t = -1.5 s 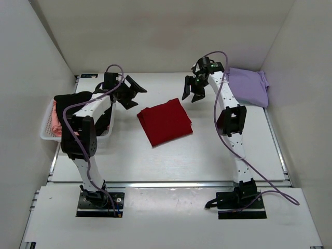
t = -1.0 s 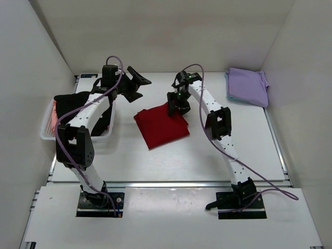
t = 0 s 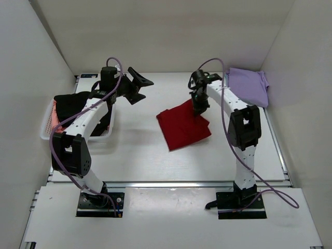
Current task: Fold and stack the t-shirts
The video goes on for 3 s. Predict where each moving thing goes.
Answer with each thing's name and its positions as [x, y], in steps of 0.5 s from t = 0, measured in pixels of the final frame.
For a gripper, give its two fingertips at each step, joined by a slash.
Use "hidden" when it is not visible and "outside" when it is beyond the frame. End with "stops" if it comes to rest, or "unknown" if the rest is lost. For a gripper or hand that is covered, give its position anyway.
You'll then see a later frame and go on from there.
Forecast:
folded red t-shirt: [184, 125] [224, 96] [240, 82] [243, 82] stops
robot's left gripper: [145, 96]/[153, 83] [151, 102]/[160, 91] [155, 114]/[163, 103] [155, 118]/[163, 107] [154, 122]/[163, 111] [152, 126]/[161, 117] [137, 121]/[146, 115]
robot's right gripper: [196, 116]/[198, 115] [235, 86]/[237, 86] [258, 72]/[260, 72] [262, 74]/[264, 74] [261, 68]/[279, 70] [230, 89]/[252, 88] [232, 128]/[254, 128]

